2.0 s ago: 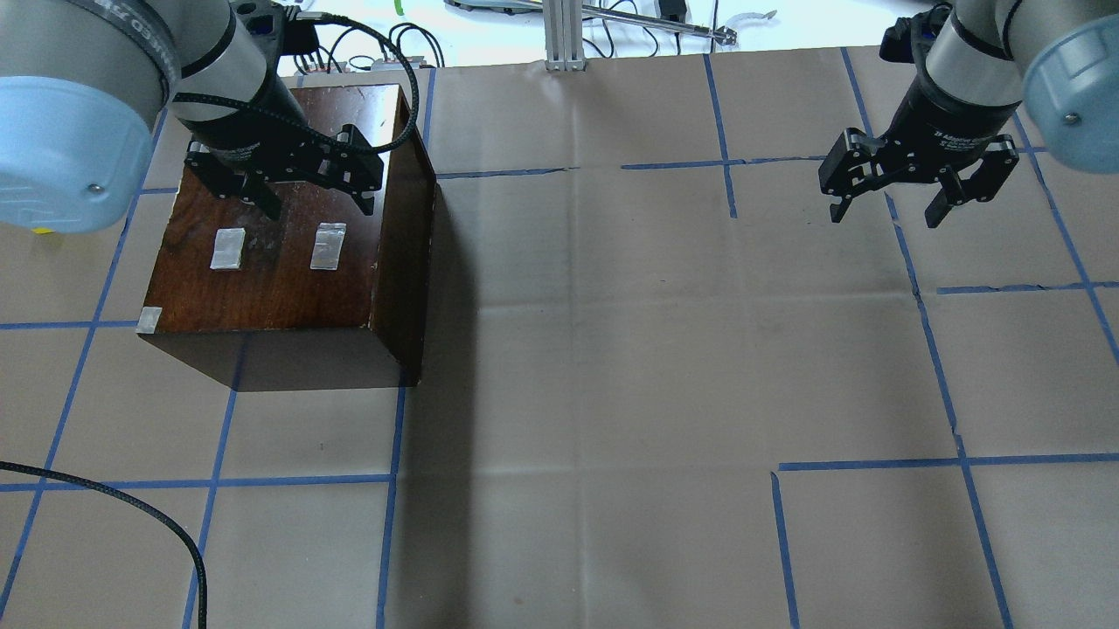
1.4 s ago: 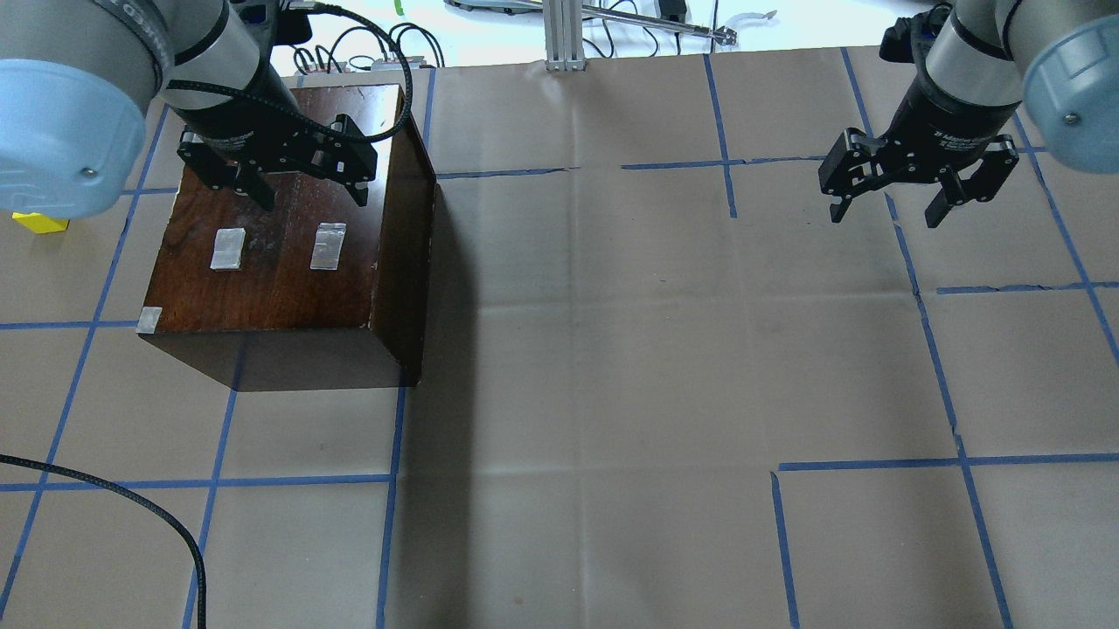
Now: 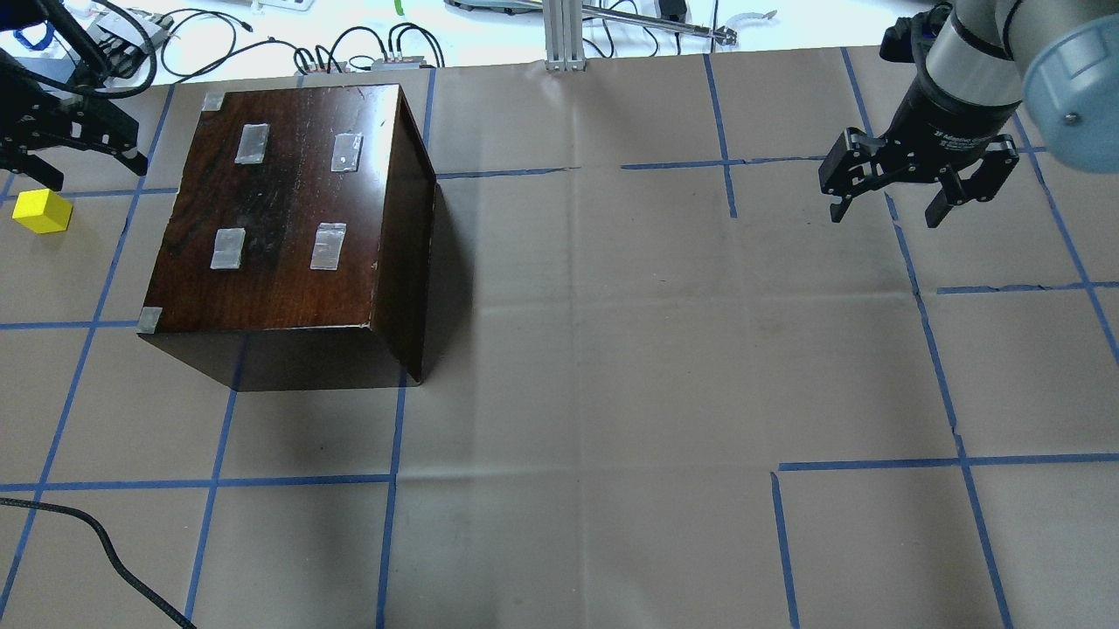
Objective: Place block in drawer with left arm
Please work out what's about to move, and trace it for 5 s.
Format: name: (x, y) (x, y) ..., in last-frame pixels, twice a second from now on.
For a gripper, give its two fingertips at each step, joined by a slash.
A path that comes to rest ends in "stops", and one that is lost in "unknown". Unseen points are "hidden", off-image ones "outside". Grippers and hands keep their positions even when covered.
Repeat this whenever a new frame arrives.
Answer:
light wooden drawer: hidden hidden hidden hidden hidden hidden hidden (205, 234) (184, 235) (163, 237) (145, 238)
robot's left gripper: (65, 184)/(142, 170) (44, 197)/(107, 178) (72, 217)/(126, 199) (99, 231)/(148, 213) (118, 242)/(165, 225) (133, 250)/(178, 233) (141, 251)/(185, 236) (132, 247)/(176, 232) (106, 253)/(149, 239) (83, 255)/(127, 242) (51, 254)/(96, 242)

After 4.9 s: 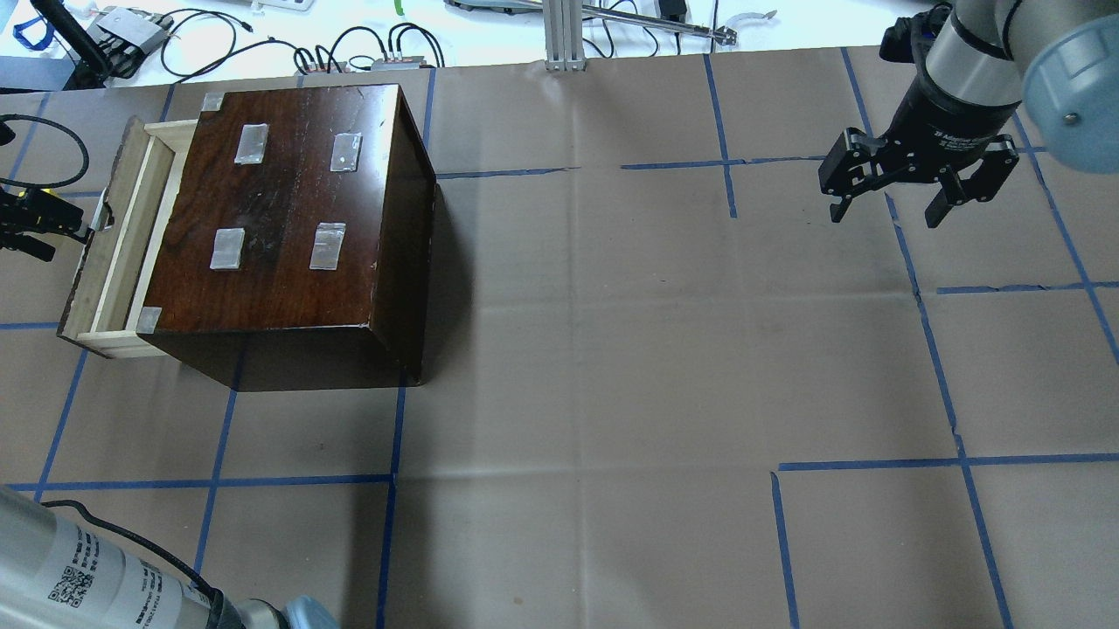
robot's left gripper: (56, 255)/(100, 243) (40, 255)/(87, 244) (12, 258)/(62, 247) outside/(24, 226) outside outside outside outside/(26, 196) (10, 219)/(56, 214) (22, 223)/(61, 218) (16, 211)/(44, 208)

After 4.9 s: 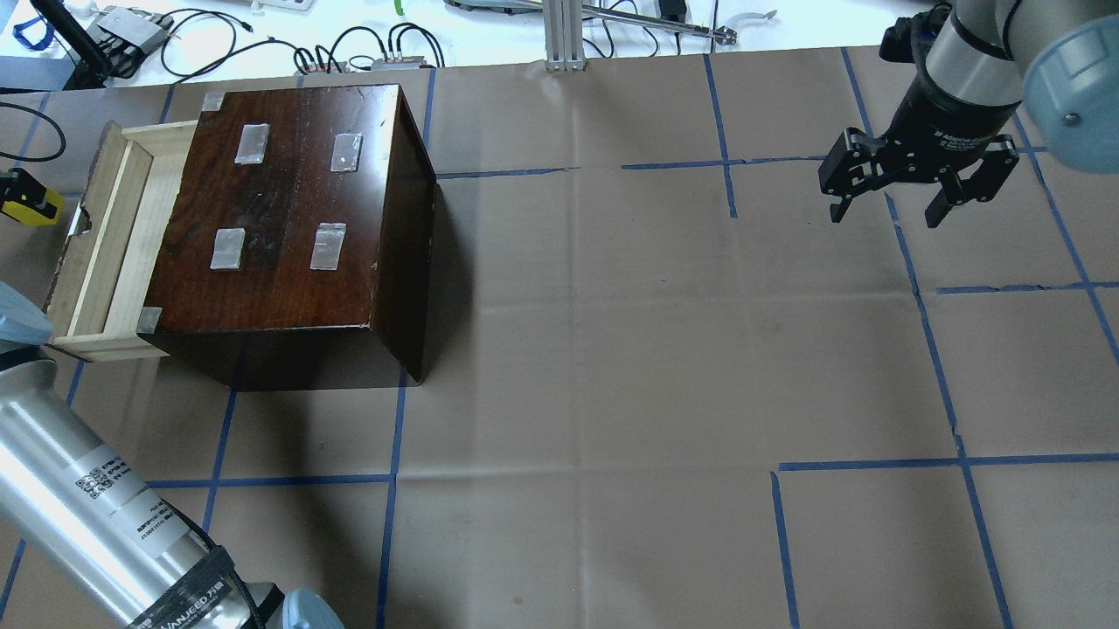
yellow block: (37, 206) hidden hidden hidden hidden (117, 249) (129, 260) (134, 267) stops
robot's left gripper: (23, 216)/(51, 213) outside/(2, 193) outside outside/(32, 223) (72, 248)/(111, 238) (110, 265)/(148, 256) (124, 271)/(160, 263) (96, 260)/(156, 249) (62, 247)/(132, 232) (111, 227)/(188, 205) (204, 214)/(285, 186)

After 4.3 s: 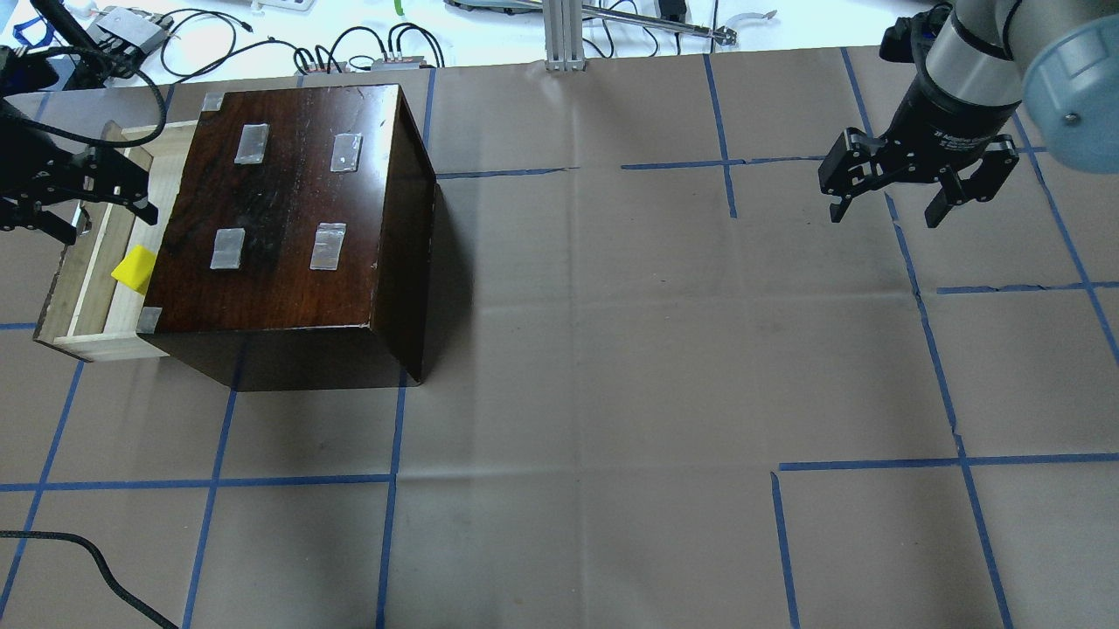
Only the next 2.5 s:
robot's left gripper: (80, 237)/(156, 218) (171, 215)/(251, 188) (251, 221)/(334, 197) (273, 228)/(358, 219) stops

